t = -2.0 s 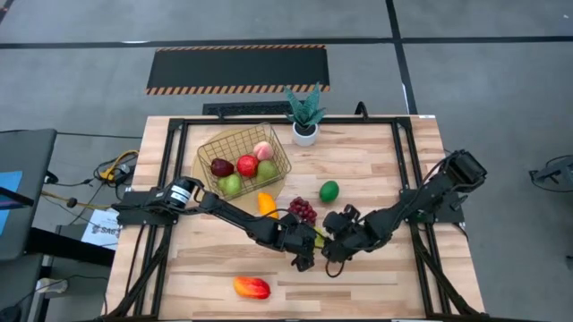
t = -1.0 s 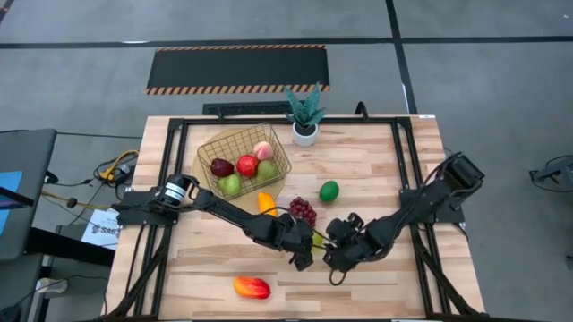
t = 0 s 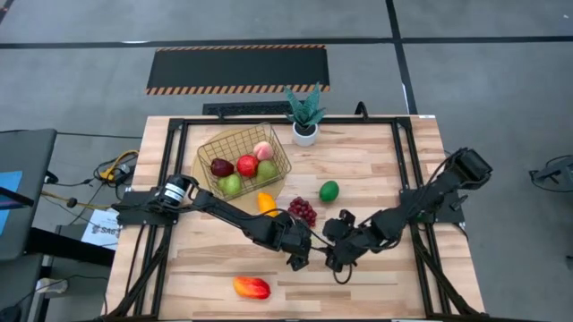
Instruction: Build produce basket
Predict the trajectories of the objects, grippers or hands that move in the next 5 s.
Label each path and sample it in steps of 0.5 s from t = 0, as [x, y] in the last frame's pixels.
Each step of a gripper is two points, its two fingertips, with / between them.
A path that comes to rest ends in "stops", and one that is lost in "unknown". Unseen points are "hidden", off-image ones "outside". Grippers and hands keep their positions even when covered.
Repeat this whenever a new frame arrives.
yellow-green apple: hidden hidden [307, 222] [284, 224] [256, 226] [227, 229] [228, 185] [230, 151] [237, 160] [243, 168] [248, 174]
robot's left gripper: [297, 232]/[305, 251] [297, 235]/[304, 249] [307, 227]/[316, 240] [289, 179]/[281, 186] [245, 138]/[217, 145] [251, 228]/[222, 249] [258, 185]/[259, 209] [223, 141]/[236, 157] [233, 156]/[243, 170] [237, 161]/[245, 173] [239, 168]/[246, 181]
robot's right gripper: [319, 250]/[324, 234] [330, 254]/[334, 238] [347, 242]/[350, 227] [351, 231]/[353, 216] [351, 231]/[353, 215] [351, 231]/[353, 215] [351, 229]/[354, 214] [349, 221]/[354, 208] stops

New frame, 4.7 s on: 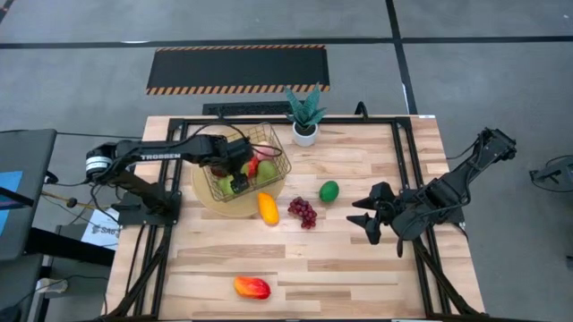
robot's left gripper: [236, 165]/[243, 178] [241, 169]/[248, 182] [243, 170]/[250, 185] [244, 168]/[252, 184] [270, 148]/[278, 165] [313, 160]/[323, 177] [326, 168]/[337, 185] [326, 177]/[336, 193] [318, 179]/[328, 195] [314, 181]/[323, 194] [318, 190]/[327, 202]
robot's right gripper: [347, 218]/[353, 205] [348, 217]/[354, 204] [348, 217]/[354, 204] [348, 217]/[354, 204] [353, 213]/[361, 203] [369, 213]/[381, 208] [374, 219]/[385, 214] stops

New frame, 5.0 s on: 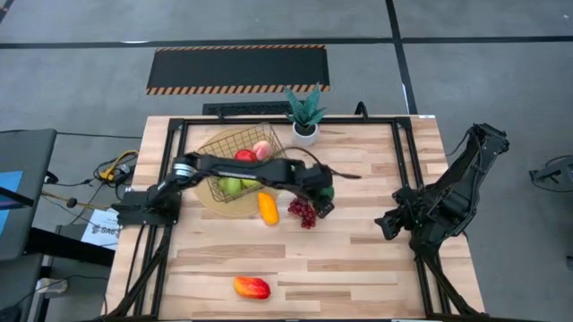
dark green lime: [324, 191] [289, 184] [255, 178] [235, 187] [252, 163] [240, 140] hidden hidden hidden hidden [227, 188]
robot's left gripper: [318, 190]/[327, 202] [314, 168]/[321, 180] [285, 150]/[269, 154] [250, 218]/[217, 234] [277, 172]/[274, 197] [219, 121]/[235, 136] [220, 148]/[233, 161] [224, 171]/[232, 185] [226, 176]/[234, 190] stops

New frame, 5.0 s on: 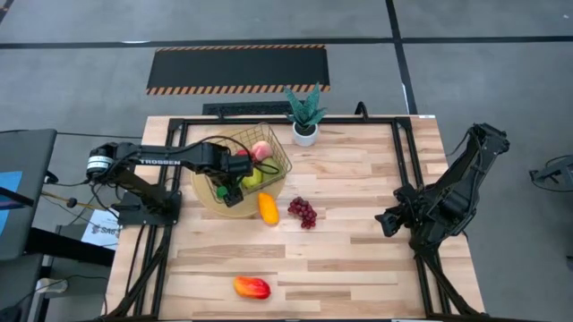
robot's left gripper: [225, 176]/[235, 194] [246, 170]/[255, 189] [280, 191]/[284, 214] [305, 208]/[309, 230] [308, 201]/[310, 222] [274, 196]/[291, 210] [255, 211]/[277, 215] [259, 207]/[281, 207] [258, 208]/[279, 208] [262, 213]/[282, 215] [266, 217]/[277, 220]

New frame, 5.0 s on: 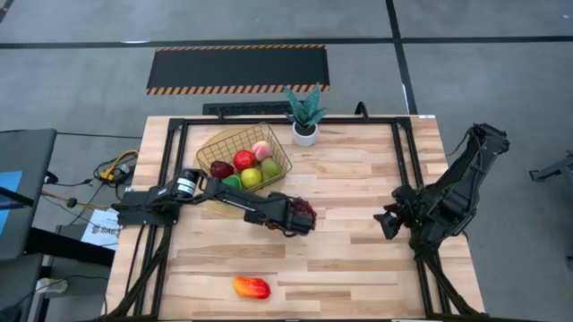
yellow-orange mango: hidden hidden [305, 244] [277, 223] [244, 260] [279, 202] hidden hidden hidden [259, 156] [260, 155]
robot's left gripper: [266, 217]/[277, 220] [287, 226]/[297, 234] [296, 248]/[298, 263] [289, 234]/[267, 251] [265, 281]/[237, 302] [264, 176]/[271, 194] [239, 148]/[249, 158] [241, 157]/[251, 164] [245, 158]/[254, 165] [249, 156]/[262, 171] [244, 200]/[249, 219]

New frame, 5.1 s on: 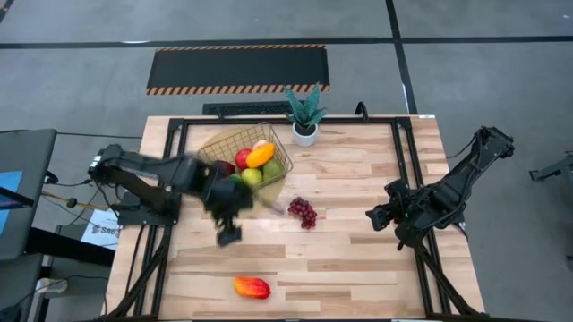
red-orange mango: [252, 287] [252, 287] [252, 287] [252, 287] [252, 287] [257, 284] [263, 280] [240, 279] [217, 278] [221, 254] [242, 215]
robot's left gripper: [238, 215]/[242, 237] [233, 262]/[231, 290] [245, 273]/[241, 300] [253, 275]/[249, 302] [254, 271]/[252, 297] [256, 272]/[256, 290] [270, 272]/[272, 290] [292, 253]/[288, 272] [263, 247]/[231, 269] [229, 295]/[187, 313] [273, 241]/[268, 265]
robot's right gripper: [365, 212]/[376, 207] [361, 219]/[370, 212] [360, 227]/[368, 217] stops

